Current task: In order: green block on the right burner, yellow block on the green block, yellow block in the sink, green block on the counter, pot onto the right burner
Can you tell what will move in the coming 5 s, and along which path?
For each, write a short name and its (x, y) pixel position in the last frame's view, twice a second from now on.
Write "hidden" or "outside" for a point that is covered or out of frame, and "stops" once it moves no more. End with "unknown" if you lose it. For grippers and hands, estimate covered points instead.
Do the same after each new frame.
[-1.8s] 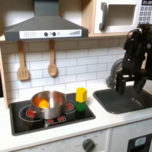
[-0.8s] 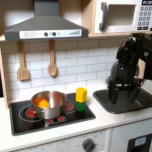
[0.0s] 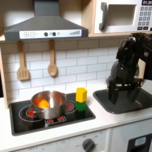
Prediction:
gripper: (122, 99) (122, 99) (121, 99) (111, 102) (101, 90) (92, 85) (82, 83) (76, 81) (73, 77) (66, 71) (66, 64)

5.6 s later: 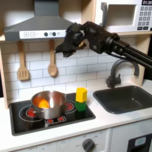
gripper: (65, 54) (63, 46) (58, 44) (57, 41) (59, 40) (60, 39) (57, 36) (54, 35) (54, 35) (54, 41) (65, 45)

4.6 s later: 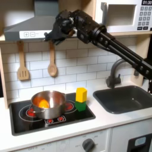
gripper: (54, 42) (68, 47) (84, 61) (93, 77) (97, 90) (102, 100) (105, 101) (107, 101) (107, 101) (103, 104) (90, 104)

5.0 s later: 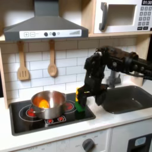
yellow block: (81, 95) (81, 95) (81, 95) (81, 95) (81, 95) (81, 95) (81, 95) (83, 95) (86, 95) (103, 101) (134, 106)
orange toy fruit: (44, 105) (44, 105) (44, 105) (44, 105) (44, 105) (44, 105) (44, 105) (46, 104) (48, 104) (47, 104) (46, 104)
gripper: (90, 104) (76, 103) (67, 105) (67, 106) (69, 106) (67, 102) (63, 99) (68, 99) (73, 99) (73, 98) (75, 97)

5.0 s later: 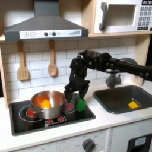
green block: (81, 104) (81, 104) (81, 104) (81, 104) (81, 103) (79, 103) (77, 103) (75, 103) stops
gripper: (75, 97) (80, 94) (80, 97) (78, 100) (79, 100) (79, 100) (79, 100) (72, 91) (71, 92) (75, 96) (76, 97)

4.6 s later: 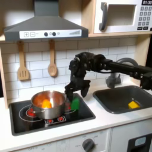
green block: (75, 103) (75, 103) (75, 103) (75, 103) (74, 103) (74, 103) (74, 103) (77, 100) (84, 96) (90, 97) (93, 102)
gripper: (75, 97) (75, 97) (73, 97) (72, 98) (73, 103) (73, 103) (73, 103) (75, 100) (82, 93) (90, 98) (91, 102)

